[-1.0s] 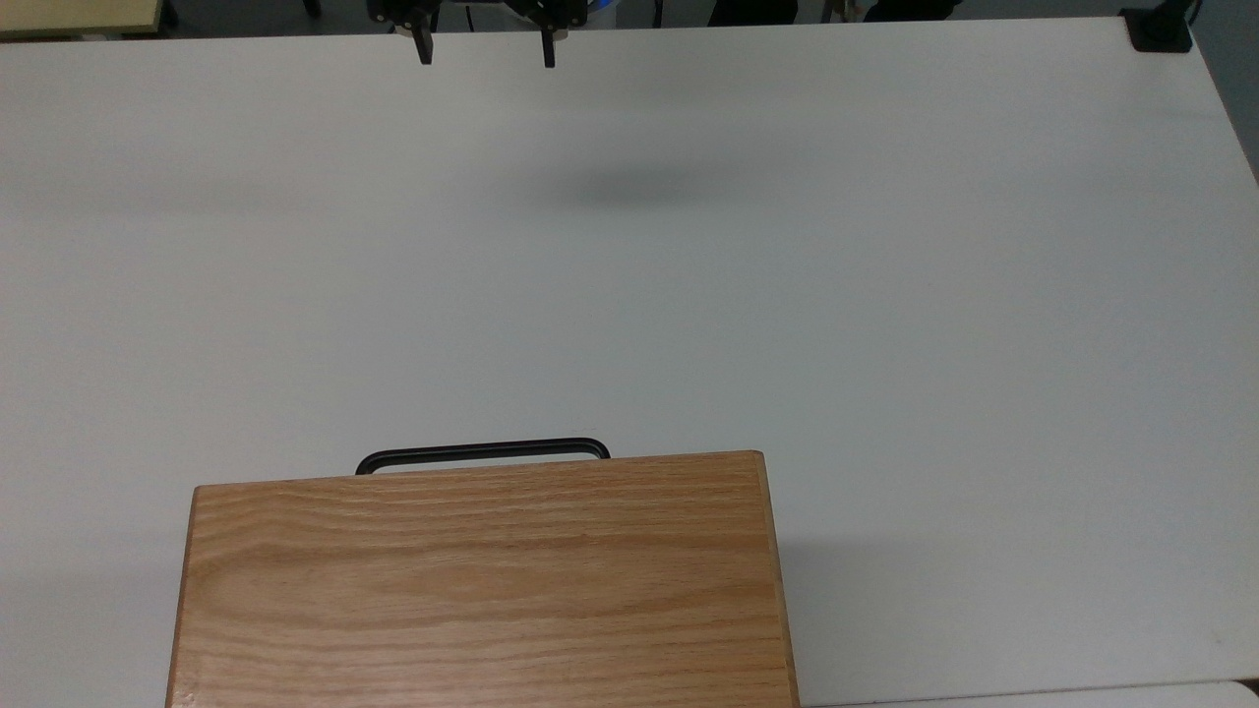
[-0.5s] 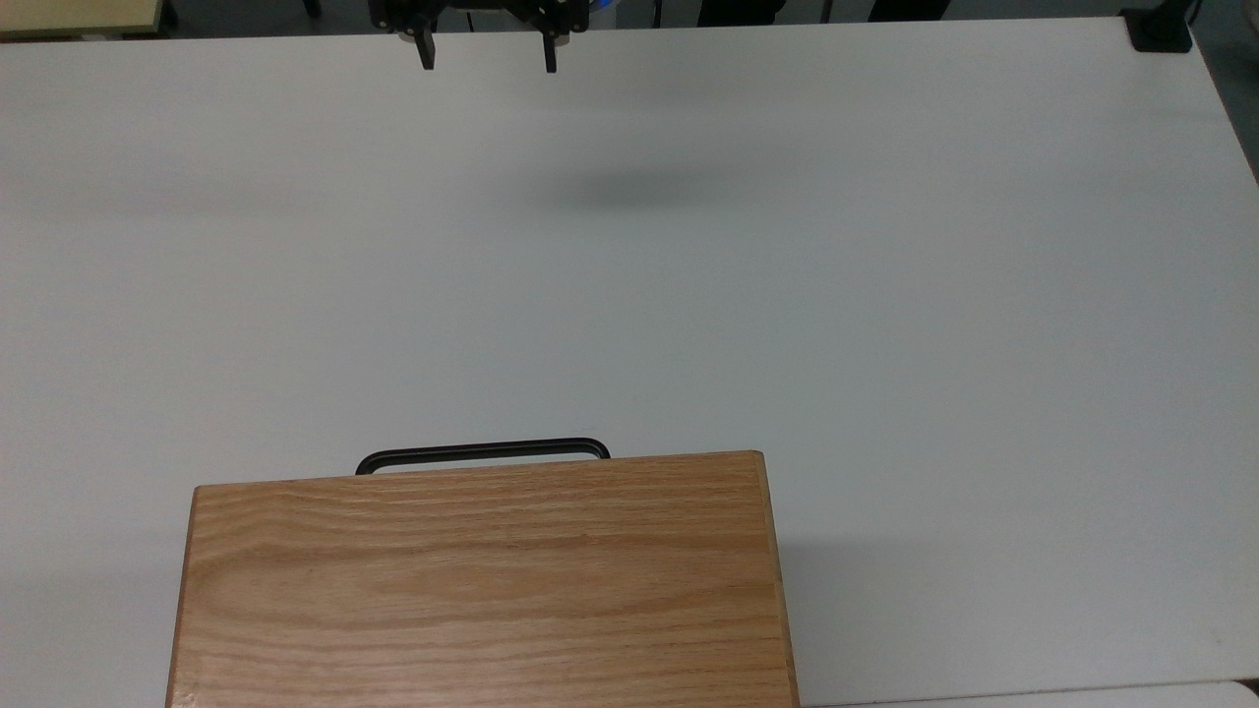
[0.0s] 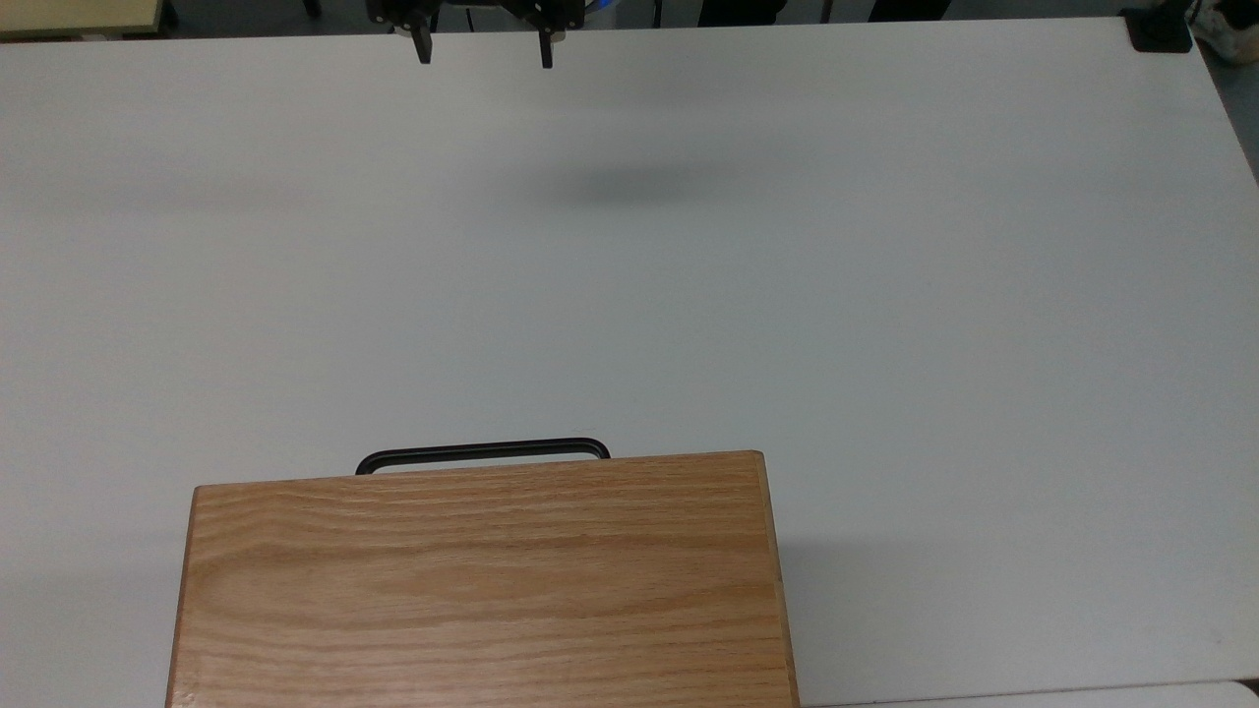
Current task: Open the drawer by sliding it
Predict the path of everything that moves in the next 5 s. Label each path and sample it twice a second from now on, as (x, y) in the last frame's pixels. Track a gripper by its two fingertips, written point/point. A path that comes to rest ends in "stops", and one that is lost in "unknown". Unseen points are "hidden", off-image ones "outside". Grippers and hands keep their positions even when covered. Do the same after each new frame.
wooden drawer with black handle: (486, 618) (486, 618) (486, 618) (486, 618) (486, 618) (486, 618) (486, 618) (486, 618) (486, 566) (486, 476) (486, 390)
gripper: (433, 58)/(543, 62) (431, 55)/(525, 95) (463, 126)/(508, 189) (476, 262)/(475, 322) (480, 387)/(466, 424) (493, 434)/(481, 458) (501, 452)/(497, 462) (501, 454)/(498, 464) (501, 431)/(497, 439) (498, 322)/(494, 328) (485, 242)/(478, 255)

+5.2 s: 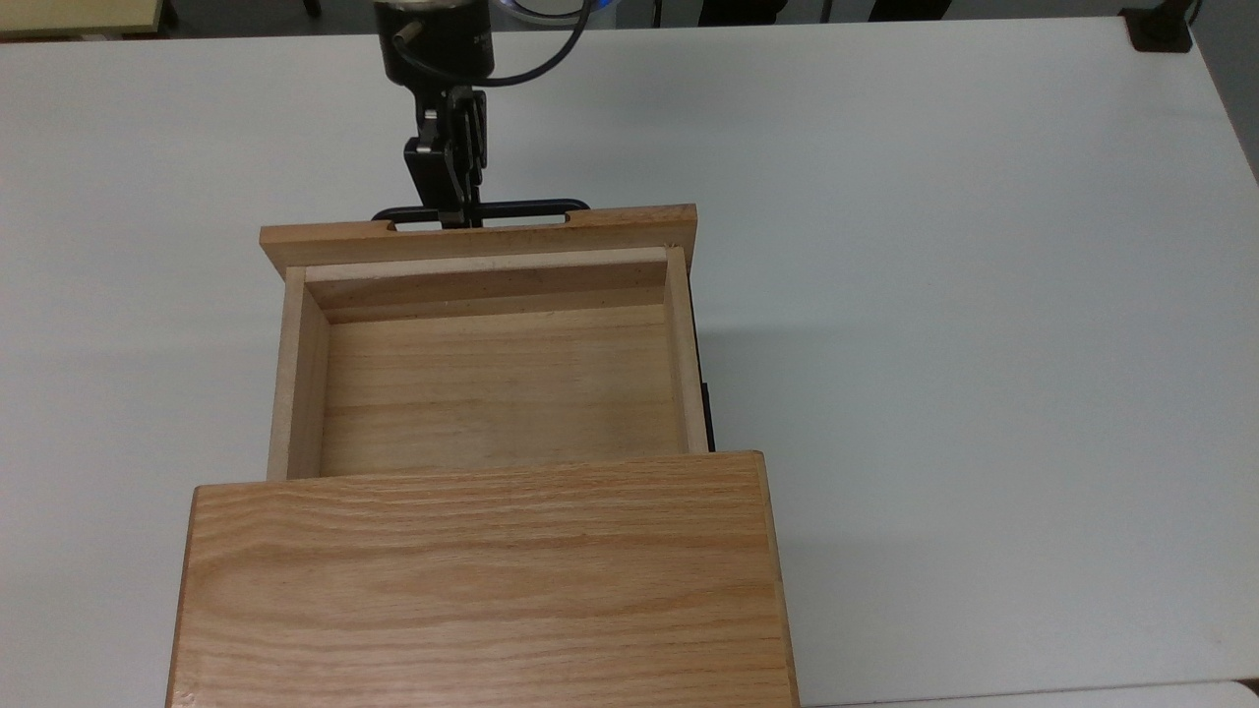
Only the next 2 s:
gripper: (472, 232)/(463, 248) (469, 154)/(441, 205) (465, 37)/(480, 101) (497, 7)/(587, 44) outside/(594, 1)

